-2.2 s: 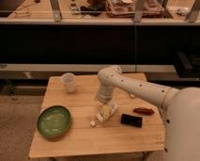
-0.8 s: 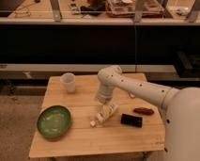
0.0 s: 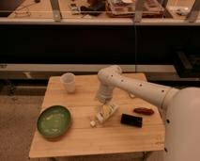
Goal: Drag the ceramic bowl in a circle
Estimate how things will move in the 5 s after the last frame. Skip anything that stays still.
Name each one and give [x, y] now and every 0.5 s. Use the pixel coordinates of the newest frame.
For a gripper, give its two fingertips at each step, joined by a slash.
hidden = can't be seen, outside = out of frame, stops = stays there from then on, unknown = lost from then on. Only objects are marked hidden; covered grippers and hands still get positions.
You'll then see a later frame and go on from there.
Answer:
green ceramic bowl: [54, 122] [54, 122] [54, 122] [54, 122] [54, 122] [54, 122] [54, 122] [54, 122] [54, 122] [57, 121] [62, 119]
robot's right gripper: [103, 116]/[94, 100] [98, 111]/[84, 98] [87, 107]/[68, 99] [81, 110]/[59, 109] [81, 109]/[59, 110] [73, 104]/[53, 110] [72, 109]/[54, 115] [72, 108]/[60, 112] [72, 112]/[60, 116] [67, 115]/[62, 117] [68, 111]/[63, 113]

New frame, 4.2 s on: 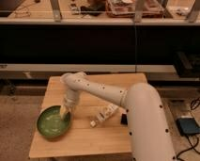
green ceramic bowl: [54, 122] [59, 120] [64, 119] [69, 122] [74, 133] [61, 130] [49, 126] [47, 120] [61, 109] [72, 113] [72, 124]
robot's right gripper: [71, 113]/[60, 118] [67, 115]/[62, 117] [73, 109]/[69, 111] [87, 110]/[82, 111] [90, 122]/[85, 124] [73, 132]/[68, 135] [58, 125]/[53, 128] [59, 106]/[54, 108] [76, 105]/[71, 105] [88, 109]/[83, 109] [91, 125]/[85, 125]

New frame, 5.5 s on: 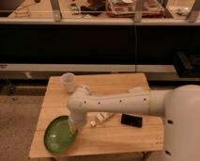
green ceramic bowl: [60, 135] [46, 133] [46, 117] [59, 108] [72, 108] [78, 117] [73, 129] [59, 137] [47, 133] [45, 120] [54, 110]
robot's right gripper: [78, 132]/[72, 132] [65, 128]/[59, 129] [62, 114]/[57, 114] [73, 106]/[68, 105] [87, 108]/[82, 107] [95, 118]/[89, 116] [92, 129]/[86, 128] [79, 134]/[73, 135] [65, 129]/[59, 130] [63, 116]/[57, 117] [69, 107]/[64, 107]

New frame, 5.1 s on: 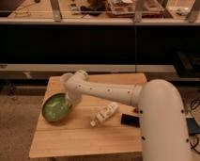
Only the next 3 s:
green ceramic bowl: [57, 108] [67, 110] [71, 120] [64, 132] [53, 142] [42, 136] [39, 123]
robot's right gripper: [72, 107]/[67, 106] [86, 109]/[81, 107] [88, 120]/[83, 119] [86, 133]/[80, 133] [73, 137]/[67, 138] [60, 130]/[54, 131] [58, 117]/[52, 117]

